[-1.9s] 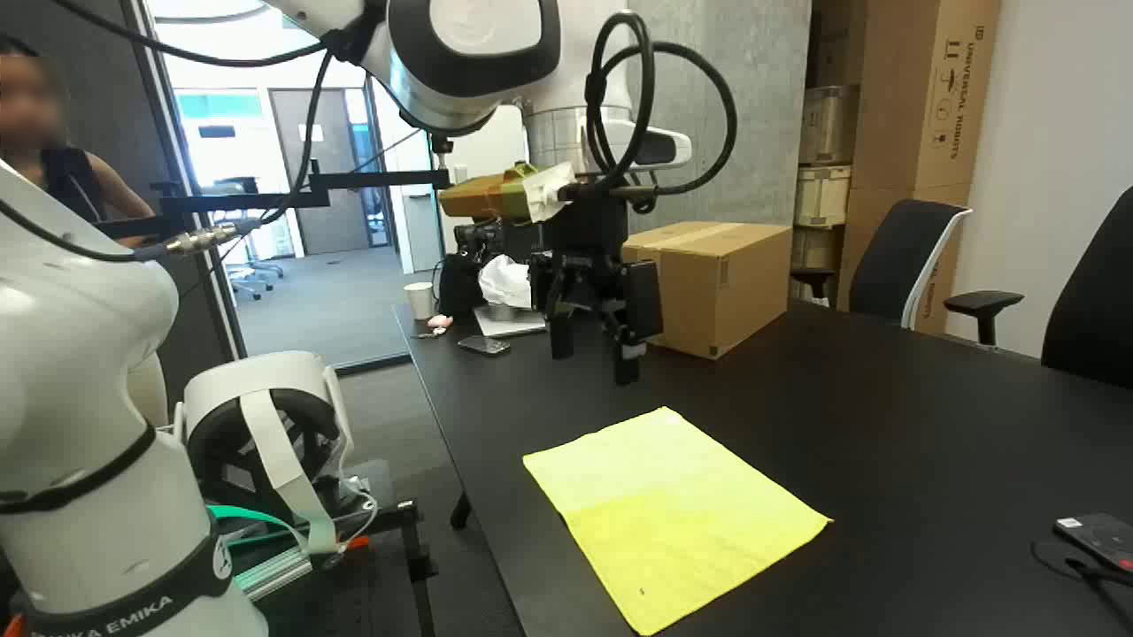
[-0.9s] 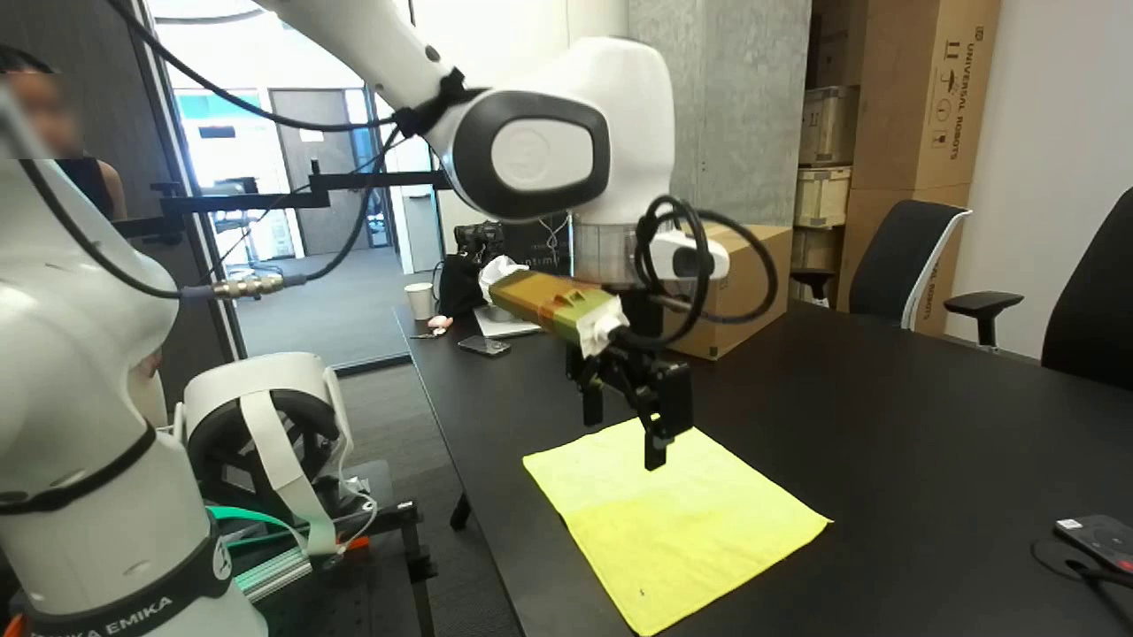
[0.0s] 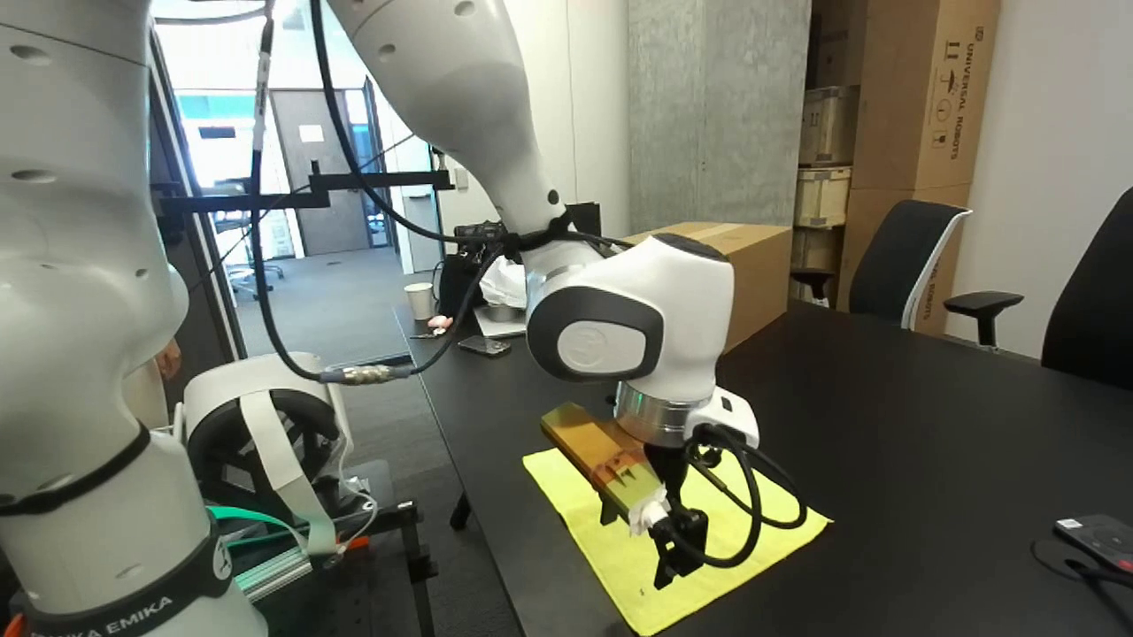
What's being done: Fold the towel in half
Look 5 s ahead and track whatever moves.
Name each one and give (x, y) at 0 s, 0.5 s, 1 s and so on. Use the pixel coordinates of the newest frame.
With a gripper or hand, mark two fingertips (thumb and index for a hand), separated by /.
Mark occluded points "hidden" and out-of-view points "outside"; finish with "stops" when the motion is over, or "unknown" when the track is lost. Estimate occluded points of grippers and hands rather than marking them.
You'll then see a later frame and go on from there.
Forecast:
yellow towel: (673, 511) (673, 511) (673, 511) (673, 511) (673, 511) (673, 508) (674, 503) (680, 493) (684, 487) (688, 482) (694, 480)
human hand: (163, 372)/(170, 379) (166, 370)/(173, 377) (169, 369)/(176, 377) (172, 368)/(180, 377) (176, 367)/(185, 376) (183, 365)/(192, 374) (190, 360)/(199, 371) (198, 358)/(208, 367) stops
gripper: (662, 583)/(610, 526) (667, 619)/(617, 557) outside/(627, 579) outside/(630, 586) outside/(630, 584) (667, 609)/(643, 586) (663, 585)/(657, 579) (682, 552)/(677, 547) (730, 521)/(723, 517) (751, 512)/(744, 508) (767, 508)/(760, 504)

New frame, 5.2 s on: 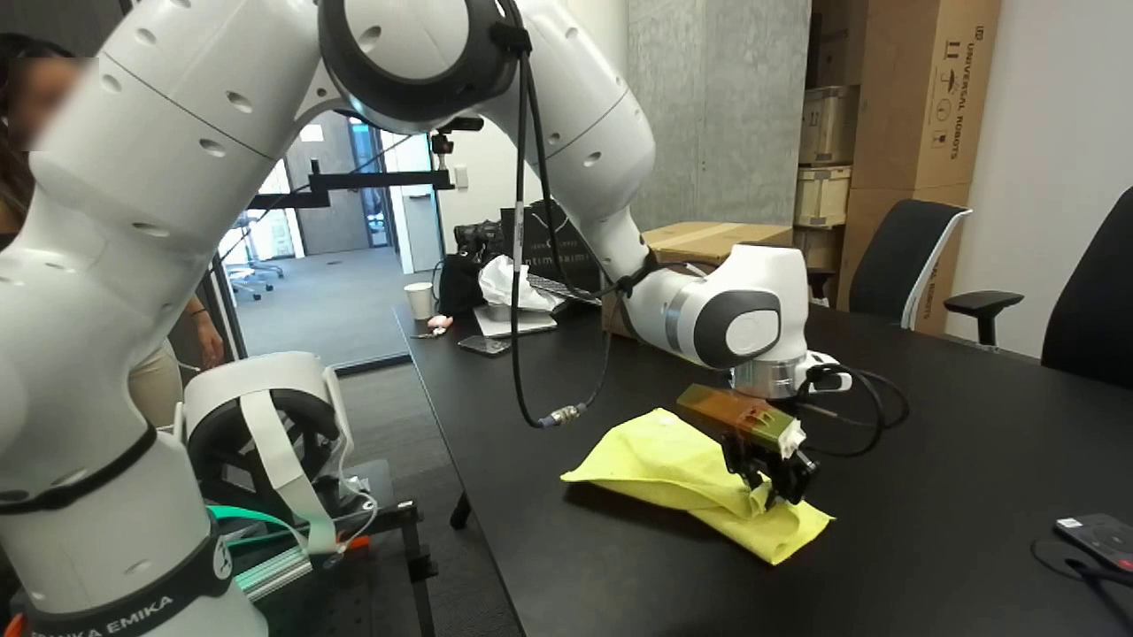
gripper: (772, 512)/(765, 509) (784, 503)/(777, 499) (804, 499)/(767, 481) (788, 467)/(732, 444) (694, 477)/(646, 453) (628, 486)/(588, 461) (629, 498)/(591, 471) (635, 513)/(597, 484) (631, 505)/(609, 489) (611, 488)/(608, 486) (618, 463)/(612, 461)

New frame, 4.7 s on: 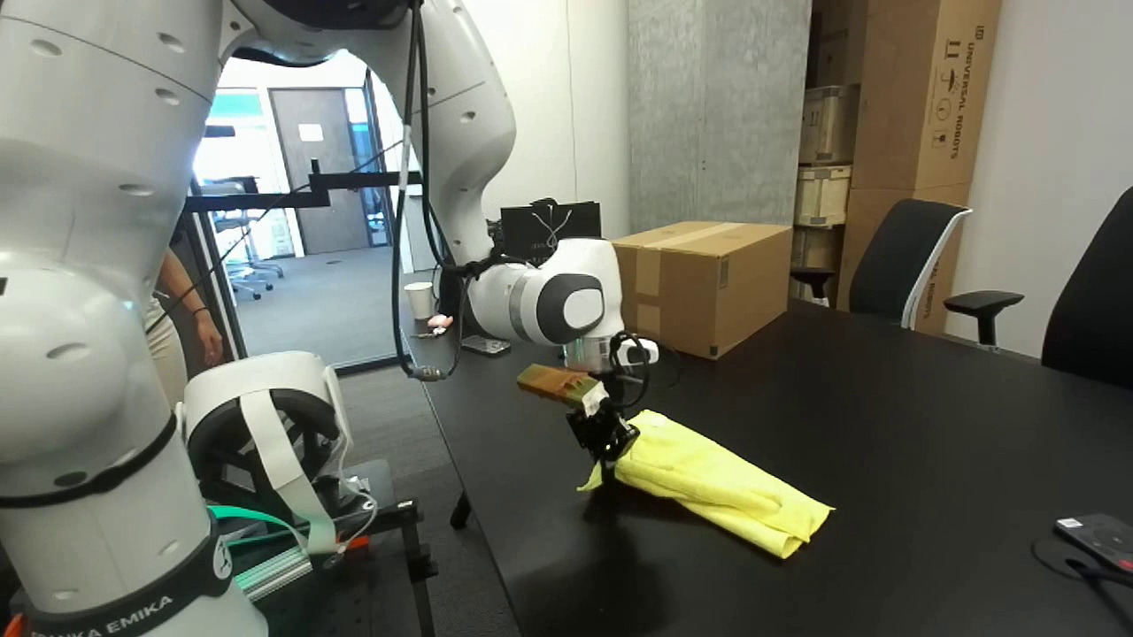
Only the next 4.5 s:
gripper: (609, 479)/(604, 477) (627, 443)/(623, 442) (643, 419)/(638, 419) (647, 423)/(642, 422) (647, 411)/(638, 409) (664, 389)/(634, 381) (666, 392)/(627, 384) (652, 384)/(607, 379) (604, 371)/(558, 363) (541, 384)/(504, 365)

